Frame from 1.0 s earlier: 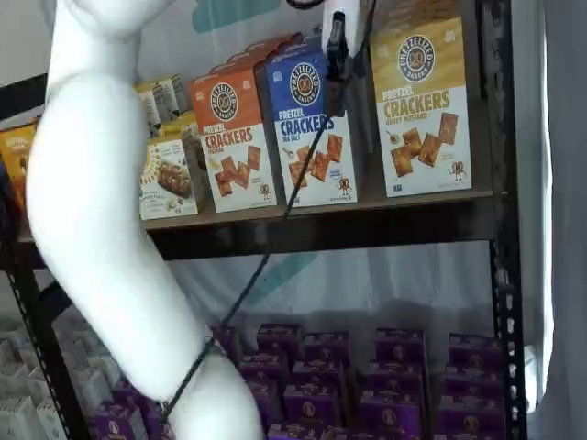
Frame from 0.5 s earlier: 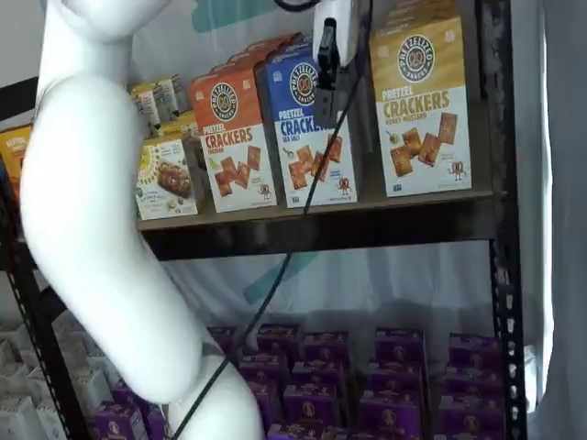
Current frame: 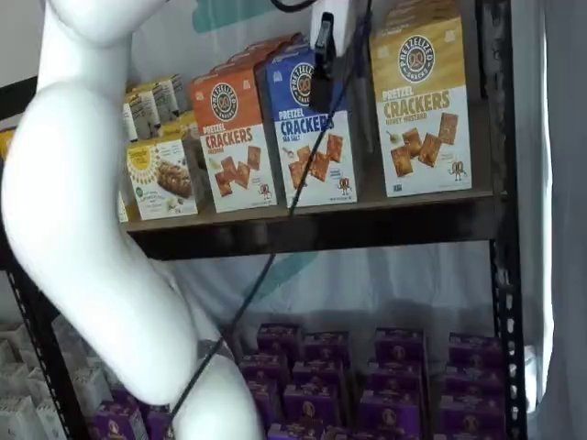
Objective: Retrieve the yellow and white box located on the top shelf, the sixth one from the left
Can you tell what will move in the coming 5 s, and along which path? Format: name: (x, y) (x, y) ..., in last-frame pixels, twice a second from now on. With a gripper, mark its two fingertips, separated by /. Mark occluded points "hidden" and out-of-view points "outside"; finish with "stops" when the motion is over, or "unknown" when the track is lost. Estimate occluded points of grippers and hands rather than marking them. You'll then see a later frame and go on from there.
robot gripper: (319, 112)/(340, 95) (338, 87)/(356, 75) (358, 70)/(373, 58) (371, 68)/(385, 56) (383, 70)/(396, 57) (387, 71)/(399, 57) (390, 73)/(402, 60) (389, 72)/(401, 60) (393, 73)/(403, 61) (392, 76)/(401, 66) (391, 79)/(399, 71)

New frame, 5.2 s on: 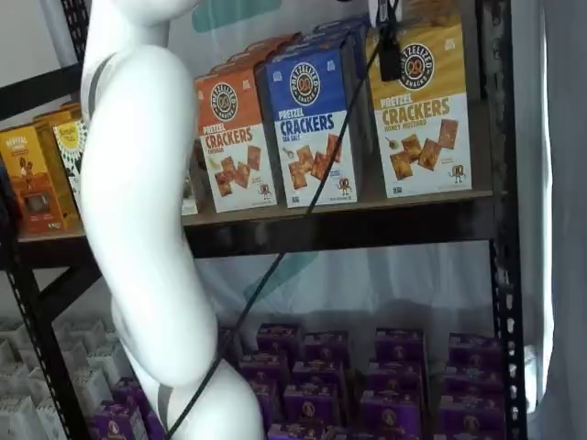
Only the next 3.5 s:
yellow and white pretzel crackers box: (421, 111) (421, 111) (421, 111) (419, 110) (413, 110) (402, 115) (373, 137) (348, 151)
robot gripper: (391, 80)/(397, 73) (392, 79)/(397, 73) (392, 78)/(397, 72) (391, 76)/(396, 71) (383, 77)/(389, 71) (369, 81)/(376, 76) (338, 99)/(347, 92) (310, 116)/(320, 108)

